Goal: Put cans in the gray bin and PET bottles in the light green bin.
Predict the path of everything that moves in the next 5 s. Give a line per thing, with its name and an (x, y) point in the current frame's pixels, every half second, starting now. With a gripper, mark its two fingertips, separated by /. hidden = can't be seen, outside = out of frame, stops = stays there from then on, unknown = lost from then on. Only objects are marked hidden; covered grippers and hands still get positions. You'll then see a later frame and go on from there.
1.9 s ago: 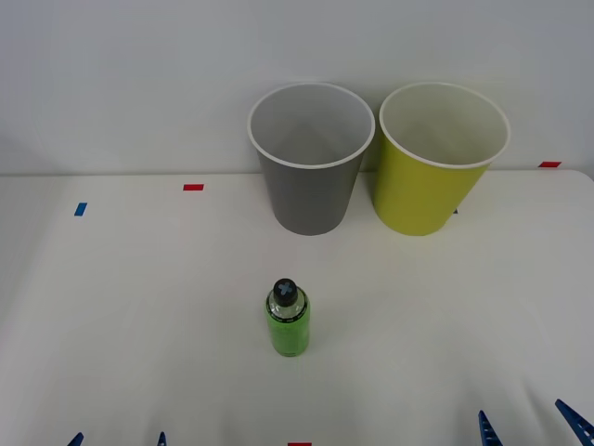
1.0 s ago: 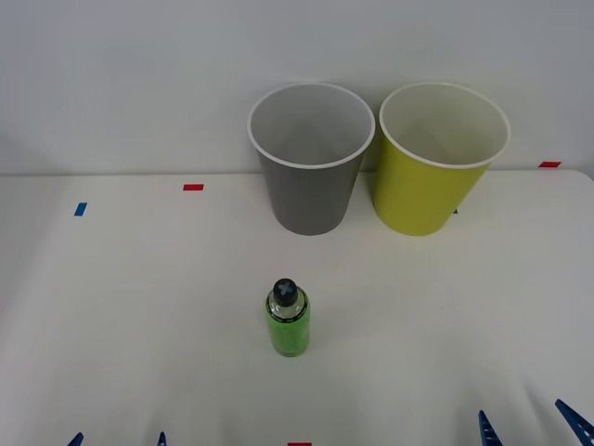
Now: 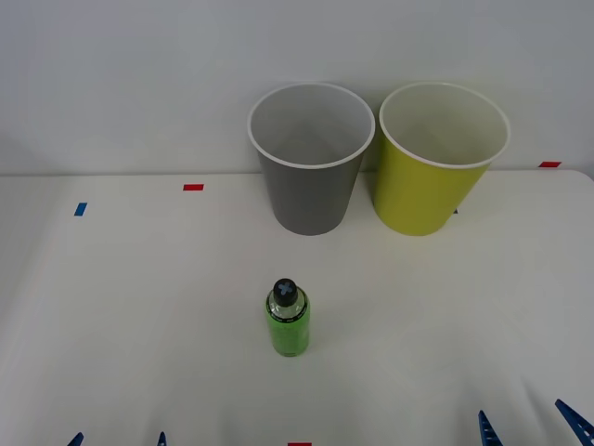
robot's left gripper: (160, 437)/(84, 437) (160, 437)/(84, 437) (160, 440)/(86, 438) (187, 417)/(119, 397) (240, 410)/(182, 367) (275, 378)/(223, 334) (308, 353)/(255, 311) (311, 341)/(257, 300) (325, 336)/(271, 293) (335, 323)/(283, 280) (325, 307)/(305, 291)

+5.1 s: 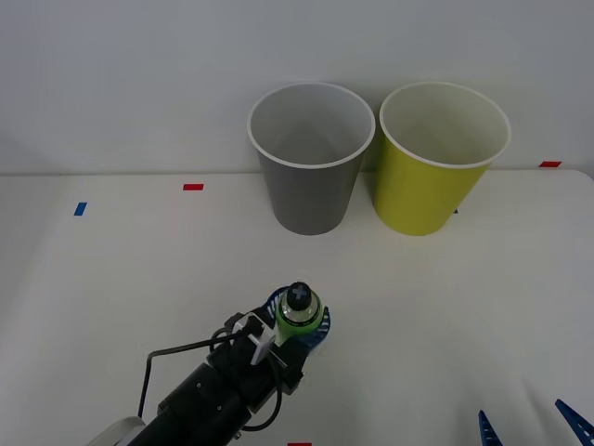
green-label PET bottle: (297, 320) (296, 301) (295, 283) (289, 225) (280, 139) (317, 90) (371, 55) (424, 20) (441, 32) (459, 43) (481, 48)
robot's left gripper: (323, 305)/(308, 292) (327, 302)/(316, 293) (321, 278)/(310, 269) (299, 231)/(286, 222) (298, 133)/(283, 125) (358, 29)/(340, 22) outside outside outside (484, 9)/(468, 4) (518, 14)/(503, 7)

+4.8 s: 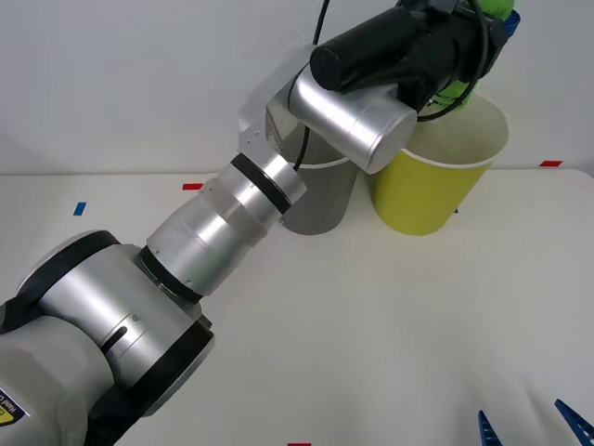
green-label PET bottle: (473, 44) (492, 53) (486, 54) (454, 115) (436, 152) (437, 154) (436, 154) (427, 154) (420, 155) stops
robot's left gripper: (503, 8)/(488, 2) (527, 21)/(511, 13) (518, 17)/(500, 10) (562, 22)/outside outside (397, 82)/(325, 53) (278, 148)/(211, 125) (232, 226)/(165, 204) (223, 244)/(156, 231) (215, 306)/(151, 292) (207, 377)/(142, 359)

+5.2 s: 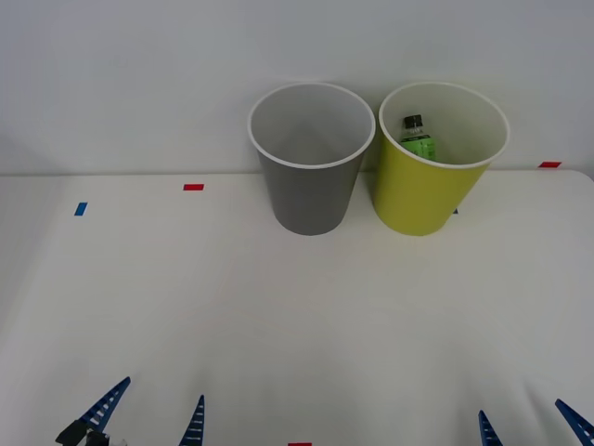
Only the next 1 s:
robot's left gripper: (198, 400)/(131, 382) (162, 425)/(88, 425) (156, 429)/(80, 431)

